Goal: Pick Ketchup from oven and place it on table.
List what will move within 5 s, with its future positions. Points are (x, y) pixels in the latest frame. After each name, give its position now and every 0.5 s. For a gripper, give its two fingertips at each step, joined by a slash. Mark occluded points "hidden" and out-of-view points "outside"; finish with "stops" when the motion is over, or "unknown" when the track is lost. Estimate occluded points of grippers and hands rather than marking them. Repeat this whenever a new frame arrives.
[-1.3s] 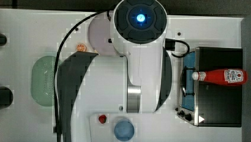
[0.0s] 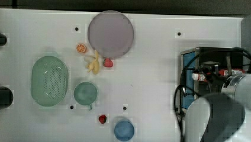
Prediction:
red ketchup bottle: (222, 77) (222, 77) (222, 77) (223, 75) (226, 73) (231, 72) (222, 69) hidden hidden hidden hidden
gripper: (207, 100)/(202, 74) (233, 100)/(233, 76) (233, 86)/(234, 65) (222, 86)/(223, 67) (225, 84)/(226, 70) (227, 84)/(229, 69) (234, 83)/(231, 65) (181, 66)/(172, 46) (131, 77)/(121, 64) (133, 84)/(125, 73) (139, 89)/(131, 78)

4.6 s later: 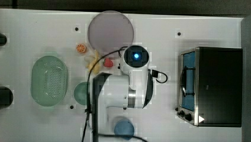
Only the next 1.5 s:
gripper: (134, 85)/(127, 74) (138, 89)/(130, 76) (138, 85)/(129, 70) (140, 62)/(127, 42)

